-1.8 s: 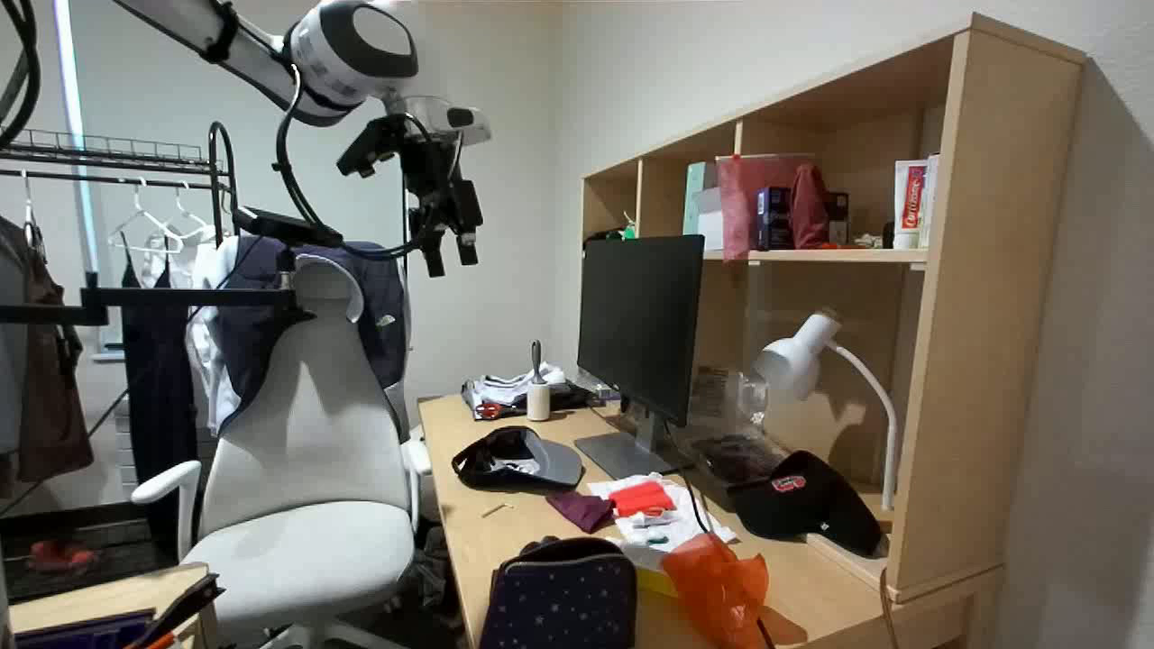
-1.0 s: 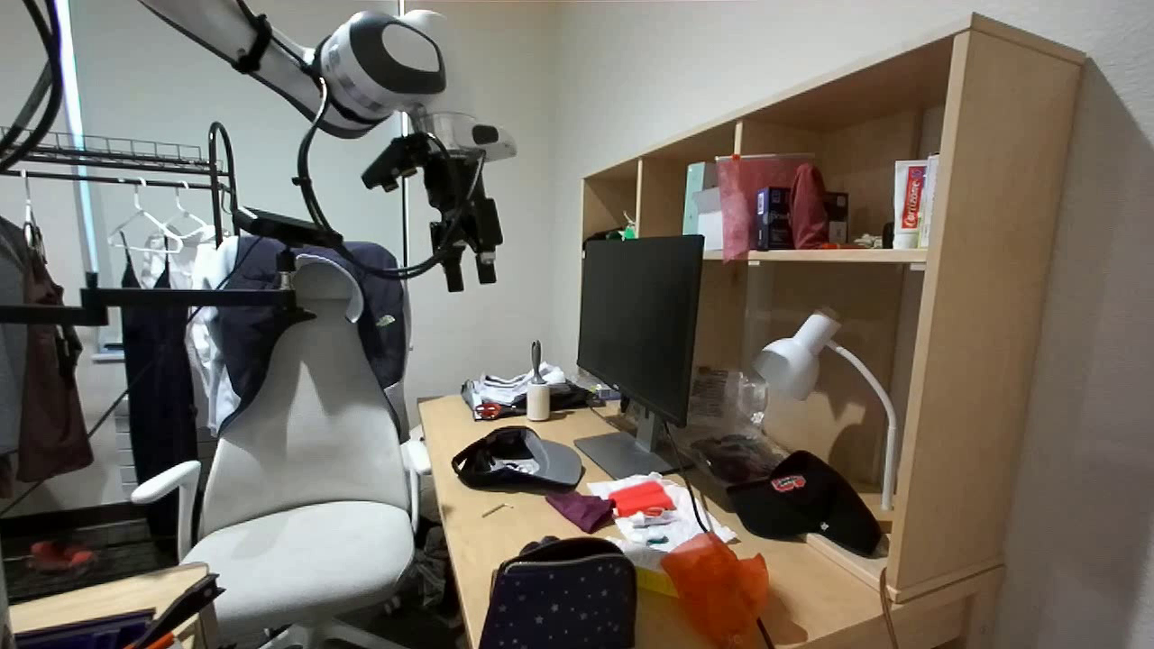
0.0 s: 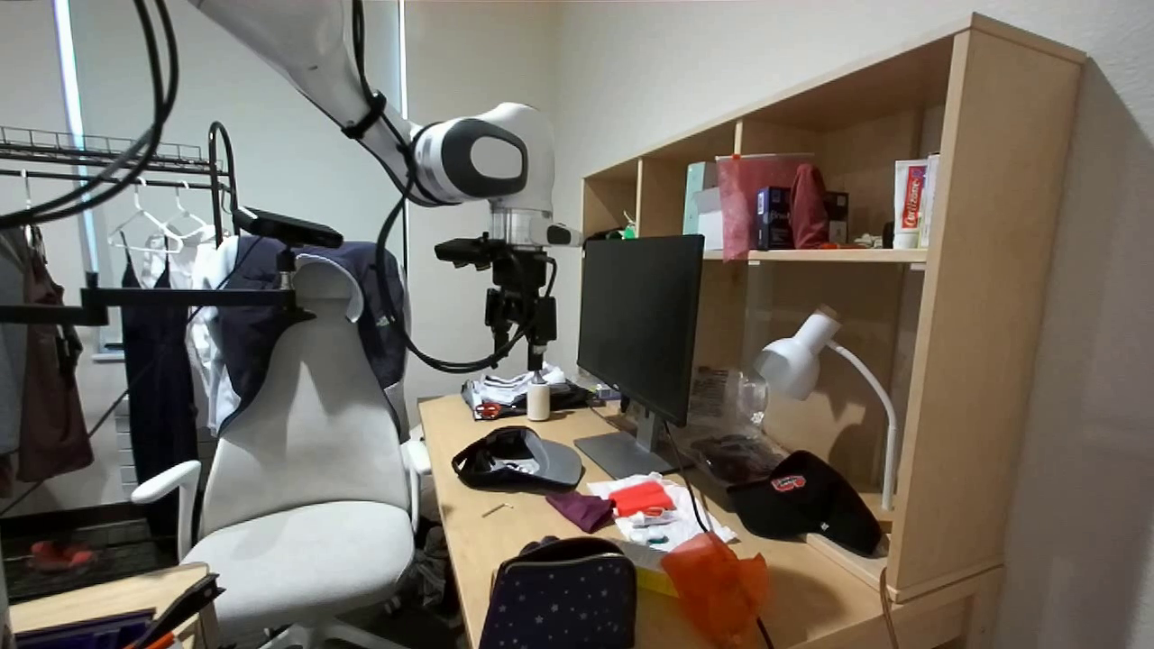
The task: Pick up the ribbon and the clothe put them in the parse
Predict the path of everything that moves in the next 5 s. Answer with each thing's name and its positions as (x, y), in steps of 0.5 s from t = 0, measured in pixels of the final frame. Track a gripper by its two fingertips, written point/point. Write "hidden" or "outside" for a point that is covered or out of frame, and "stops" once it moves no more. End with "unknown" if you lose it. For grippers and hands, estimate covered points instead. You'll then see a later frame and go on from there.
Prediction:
dark ruffled ribbon: (545, 550) (545, 550) (545, 550) (545, 550) (545, 550) (545, 550) (545, 550) (546, 549) (548, 543) (548, 526) (543, 502)
gripper: (534, 370)/(503, 359) (533, 393)/(504, 378) (538, 464)/(510, 441) (537, 487)/(506, 462) (539, 493)/(508, 467) (554, 531)/(525, 503) (552, 563)/(528, 530) (552, 560)/(539, 540) (551, 544)/(548, 540) (553, 523)/(551, 520) (545, 493)/(543, 490)

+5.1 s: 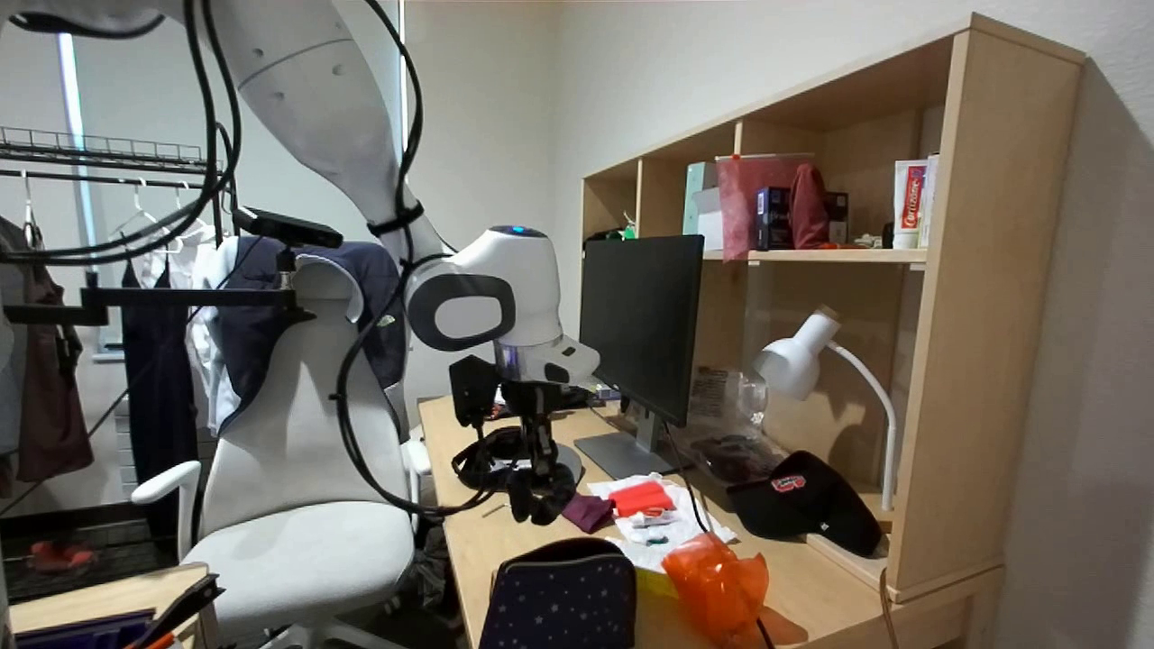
dark ruffled ribbon: (541, 494) (549, 475) (558, 495) (566, 520) (573, 544) (577, 554) stops
gripper: (541, 483)/(540, 480) (551, 464)/(550, 459) (558, 481)/(557, 476) (565, 508)/(563, 503) (576, 543)/(572, 536) (589, 552)/(569, 519) (595, 520)/(560, 473) (580, 495)/(549, 451) (525, 487)/(499, 453) (532, 469)/(502, 440) (539, 468)/(509, 440)

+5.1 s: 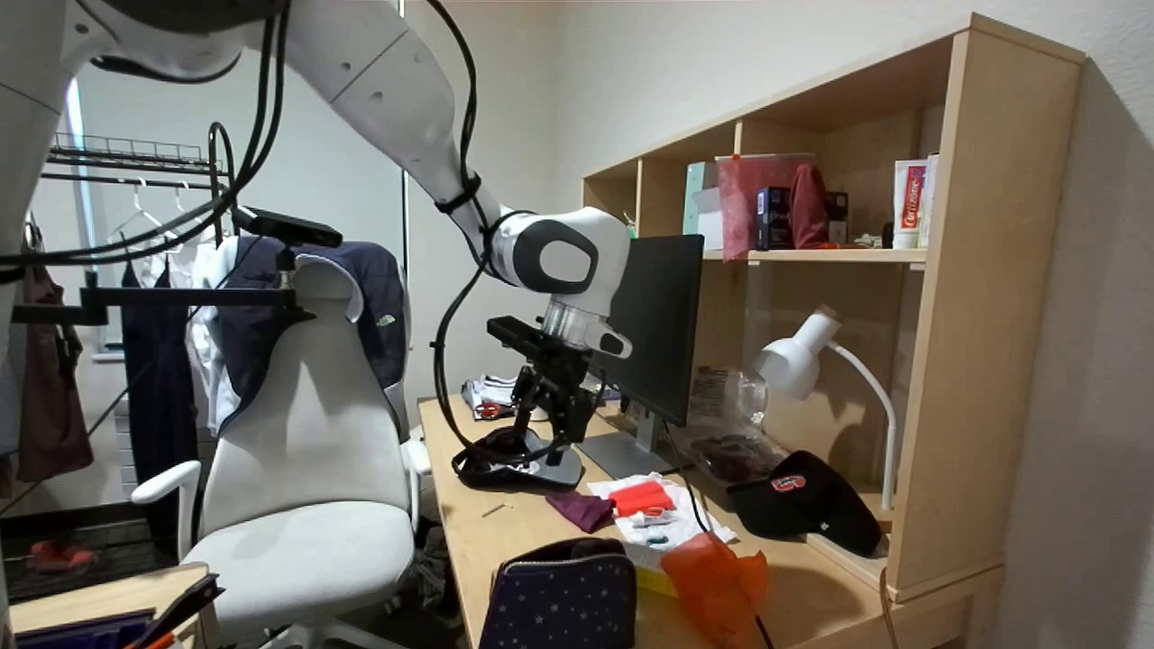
gripper: (551, 464)/(519, 437) (583, 471)/(549, 447) (589, 490)/(556, 469) (589, 493)/(555, 472) (592, 500)/(558, 479) (602, 507)/(571, 487) (599, 521)/(574, 503) (592, 521)/(581, 514) (590, 517)/(587, 515) (600, 506)/(587, 497) (608, 506)/(580, 487)

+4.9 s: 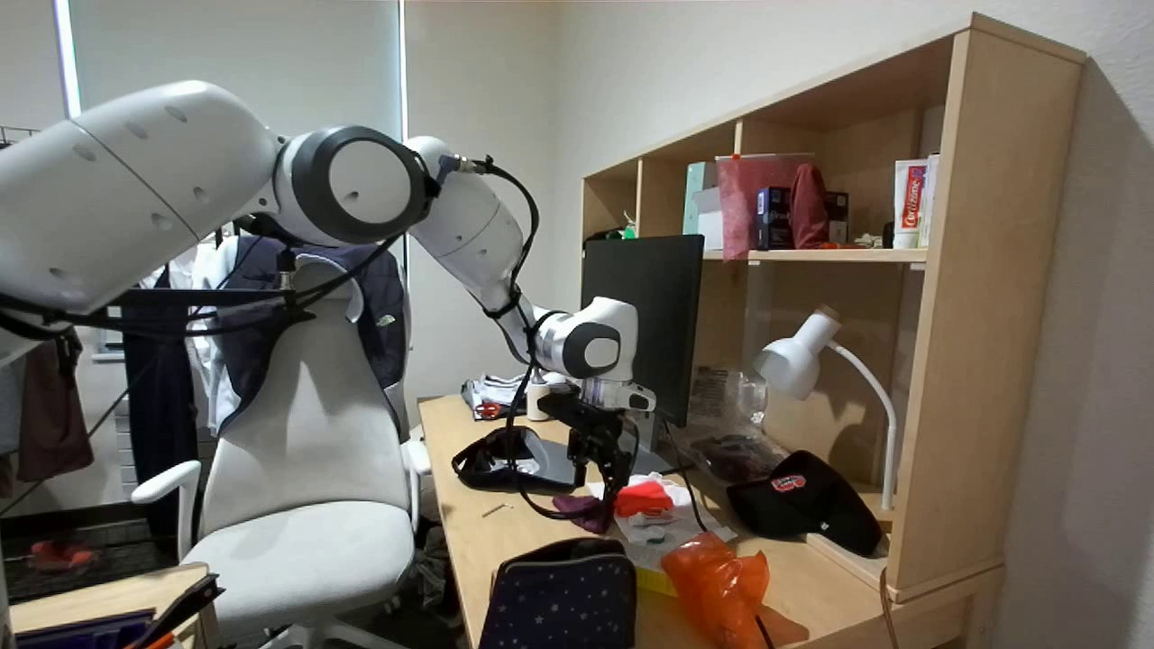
gripper: (607, 506)/(581, 489) (606, 506)/(580, 489) (595, 503)/(583, 496) (590, 503)/(588, 502) (597, 506)/(579, 495) (606, 511)/(573, 492) (601, 515)/(576, 501) (592, 514)/(583, 509) (593, 509)/(590, 507) (580, 481)/(577, 479) (563, 465)/(551, 459)

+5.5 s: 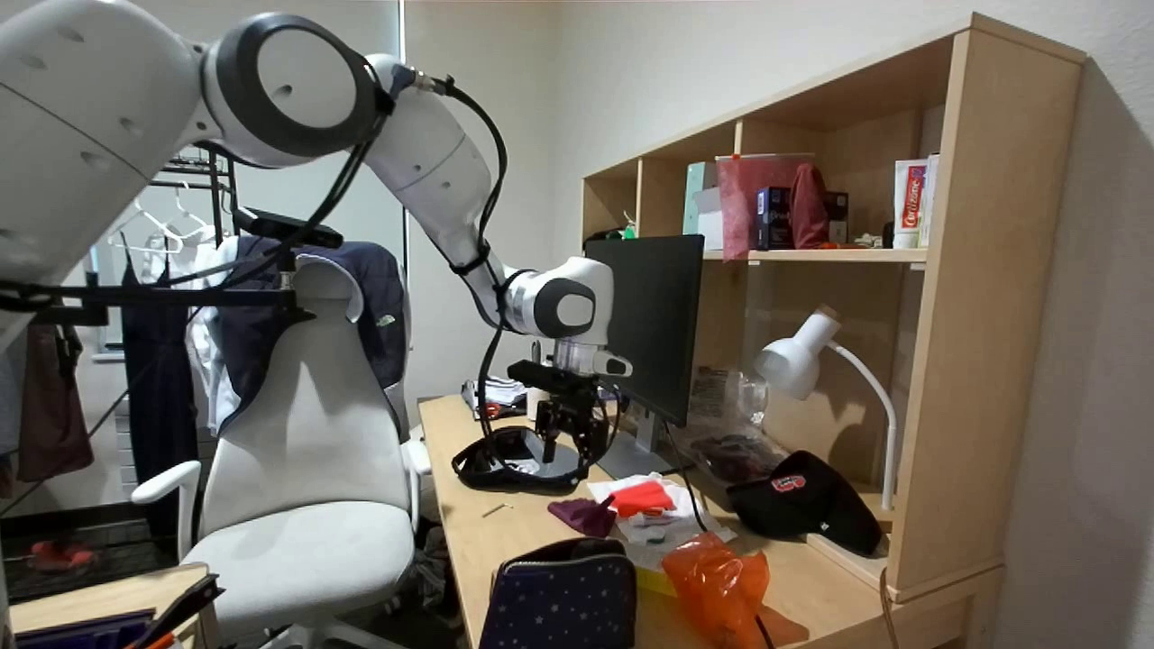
maroon cloth: (584, 516) (584, 516) (584, 516) (584, 516) (586, 513) (582, 507) (566, 492) (564, 481) (575, 476) (567, 493) (555, 518)
gripper: (580, 478)/(550, 463) (592, 511)/(555, 492) (604, 519)/(566, 501) (602, 528)/(576, 516) (593, 520)/(587, 517) (594, 490)/(591, 488) (574, 465)/(571, 463) (568, 439)/(566, 437) (586, 442)/(584, 439) (574, 464)/(574, 460) (551, 499)/(552, 494)

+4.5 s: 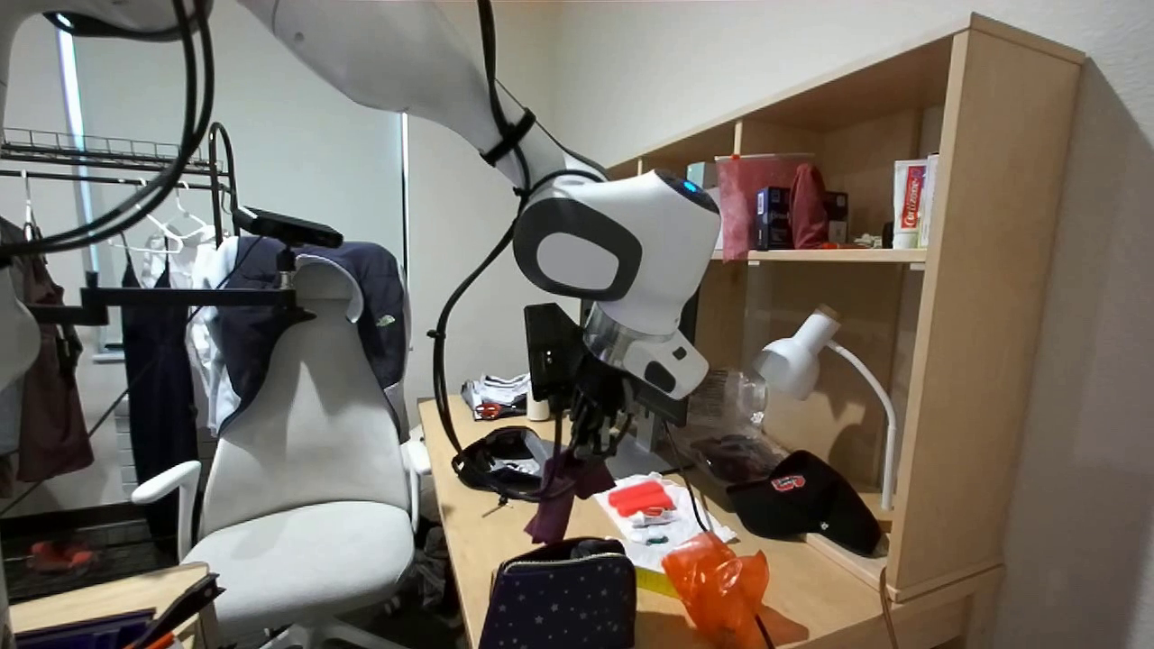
maroon cloth: (566, 494) (554, 519) (542, 506) (515, 458) (499, 448) (493, 492) (510, 516) (524, 517) (535, 513) (546, 513) (558, 515)
gripper: (572, 466)/(572, 461) (550, 501)/(551, 496) (541, 490)/(542, 485) (520, 427)/(519, 423) (503, 416)/(503, 412) (507, 468)/(506, 465) (522, 491)/(522, 488) (538, 498)/(538, 495) (549, 484)/(549, 481) (550, 511)/(551, 508) (563, 509)/(563, 506)

